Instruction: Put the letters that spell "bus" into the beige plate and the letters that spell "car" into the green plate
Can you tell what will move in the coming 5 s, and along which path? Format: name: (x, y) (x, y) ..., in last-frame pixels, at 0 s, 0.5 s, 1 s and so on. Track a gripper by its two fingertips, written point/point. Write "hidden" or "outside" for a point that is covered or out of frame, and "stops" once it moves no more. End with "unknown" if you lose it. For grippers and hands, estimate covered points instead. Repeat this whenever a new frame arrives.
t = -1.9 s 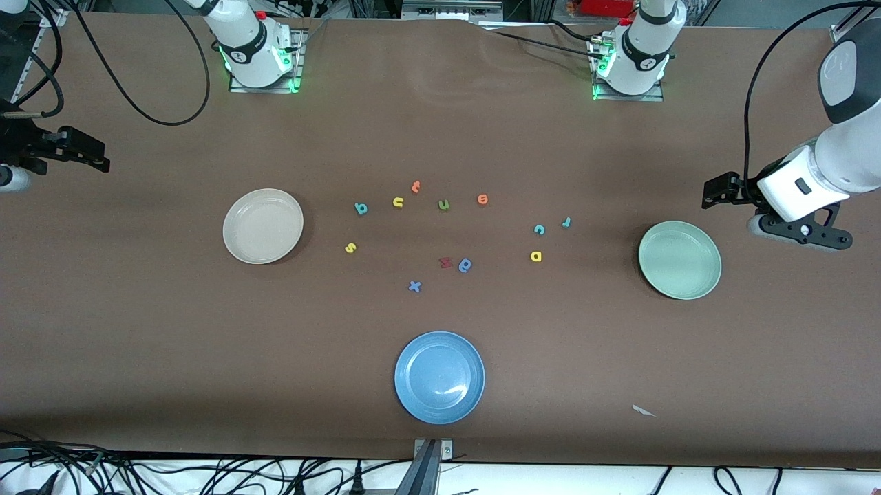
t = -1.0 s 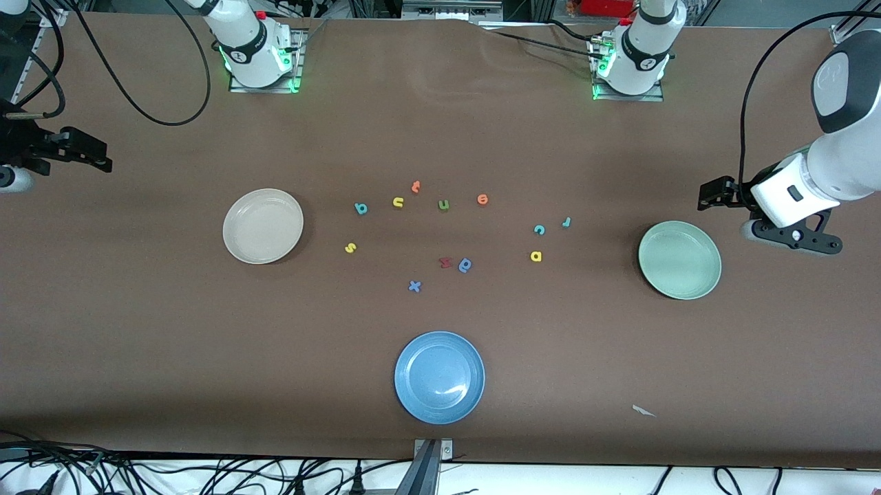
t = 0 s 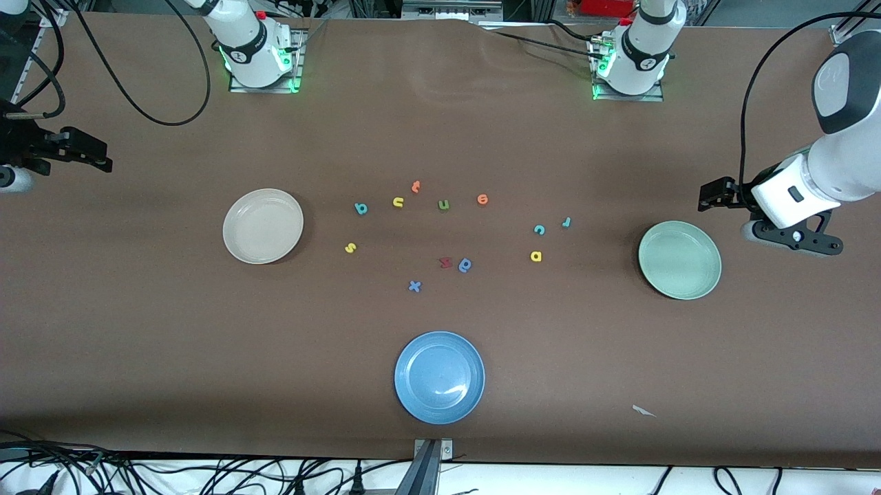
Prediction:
robot's left gripper: (701, 206)/(749, 218) (699, 206)/(747, 218) (696, 207)/(743, 219) (693, 207)/(740, 219) (690, 207)/(737, 220) (690, 208)/(737, 220) (691, 208)/(738, 220) (639, 214)/(681, 223) (580, 229)/(619, 231) (561, 223)/(594, 224) (555, 217)/(583, 217)

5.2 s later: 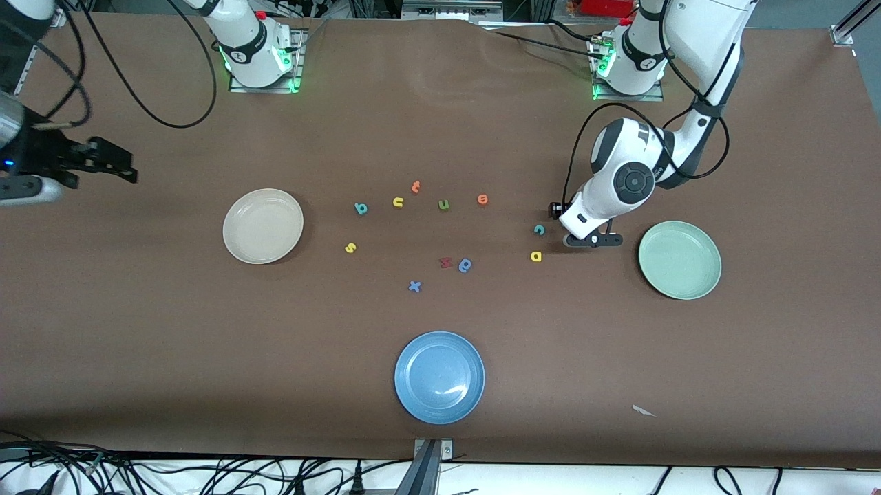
robot's left gripper: (554, 216)/(579, 215) (552, 217)/(574, 216) (556, 217)/(569, 217) (560, 218)/(565, 218) (562, 223)/(565, 223) (617, 230)/(621, 230) (662, 239)/(666, 240) (652, 245)/(666, 247) (596, 250)/(634, 248) (532, 242)/(568, 236) (519, 234)/(549, 229)
robot's right gripper: (80, 184)/(134, 178) (186, 225)/(233, 222) (263, 229)/(306, 230) (306, 241)/(346, 243) (328, 256)/(365, 254) (331, 259)/(366, 257) (331, 251)/(366, 249) (332, 248)/(364, 247) (337, 250)/(361, 248) (341, 250)/(357, 249) (345, 250)/(355, 249)

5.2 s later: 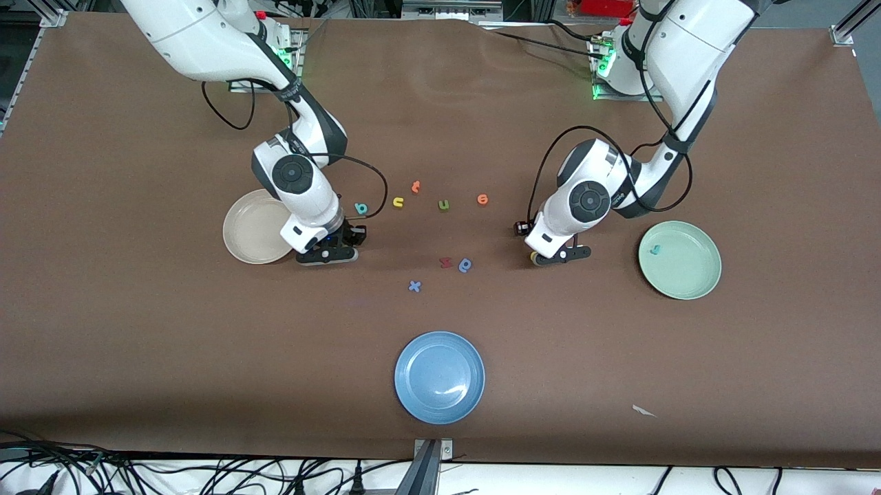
robot's left gripper: (522, 231)/(547, 227) (525, 226)/(544, 223) (527, 226)/(542, 224) (529, 228)/(543, 226) (530, 230)/(543, 228) (530, 230)/(543, 228) (530, 230)/(544, 228) (532, 230)/(542, 229) (558, 245)/(569, 243) (633, 260)/(644, 259) (671, 258)/(682, 258)
robot's right gripper: (340, 250)/(351, 249) (271, 246)/(283, 244) (255, 232)/(270, 229) (246, 231)/(279, 224) (283, 221)/(316, 218) (331, 205)/(365, 203) (345, 202)/(379, 197) (342, 209)/(375, 201) (345, 210)/(378, 202) stops

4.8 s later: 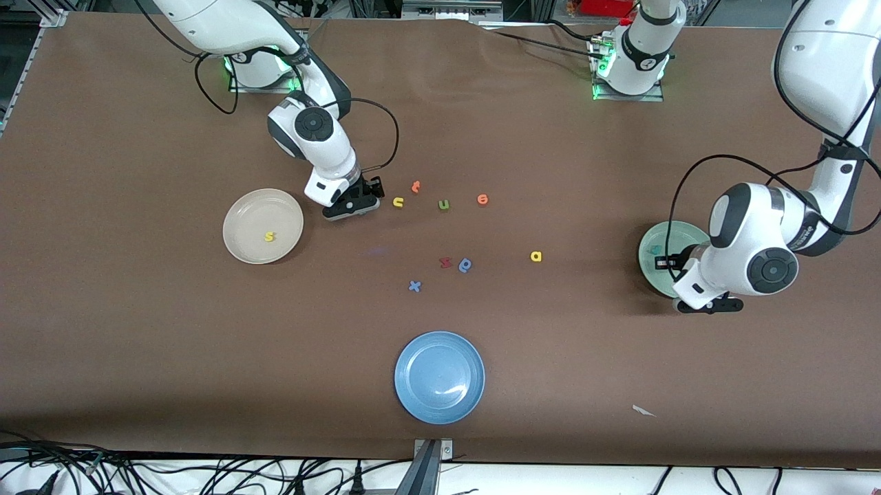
teal letter b: hidden hidden hidden (361, 210) hidden hidden (257, 240) (251, 246) stops
robot's left gripper: (664, 260)/(676, 259) (669, 258)/(681, 258) (639, 268)/(672, 268) (575, 268)/(611, 258) (522, 266)/(551, 252) (523, 265)/(547, 253) (521, 261)/(540, 251) (522, 261)/(538, 252) (522, 261)/(538, 253) (526, 260)/(535, 255) (531, 264)/(540, 259)
robot's right gripper: (348, 212)/(375, 205) (351, 212)/(373, 206) (355, 213)/(371, 208) (357, 213)/(367, 211) (339, 219)/(349, 217) (273, 230)/(284, 227) (244, 231)/(269, 223) (267, 223)/(301, 215) (323, 208)/(357, 203) (356, 198)/(389, 197) (377, 198)/(410, 199)

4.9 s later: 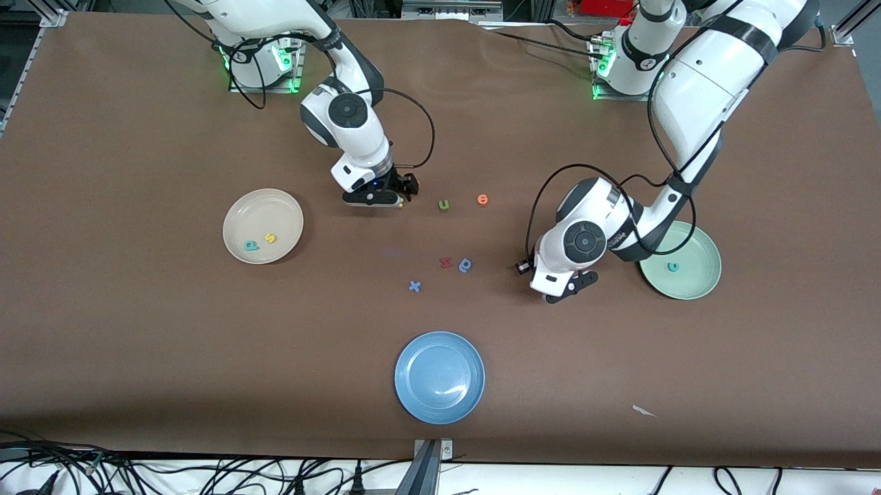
yellow letter u: (398, 202) hidden hidden hidden hidden hidden hidden hidden (255, 235) stops
robot's left gripper: (528, 262)/(538, 257) (568, 271)/(579, 266) (646, 268)/(658, 265) (682, 259)/(693, 258) (676, 256)/(691, 255) (677, 266)/(717, 266) (713, 250)/(760, 249) (728, 249)/(779, 248) (713, 257)/(765, 252) (724, 250)/(776, 244) (714, 233)/(765, 228)
robot's right gripper: (376, 198)/(408, 199) (382, 201)/(411, 202) (387, 203)/(408, 204) (393, 205)/(404, 205) (392, 207)/(402, 207) (342, 220)/(352, 220) (265, 224)/(276, 222) (237, 223)/(257, 219) (225, 226)/(265, 219) (181, 229)/(227, 224) (114, 205)/(166, 204)

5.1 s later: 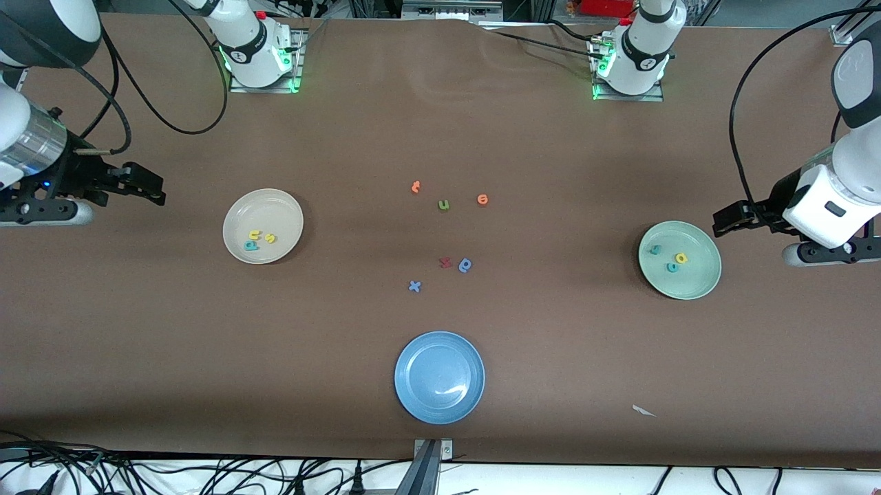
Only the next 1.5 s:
robot's right gripper: (109, 201)/(161, 200) (97, 189)/(151, 188) (88, 186)/(142, 186) (83, 183)/(138, 184)

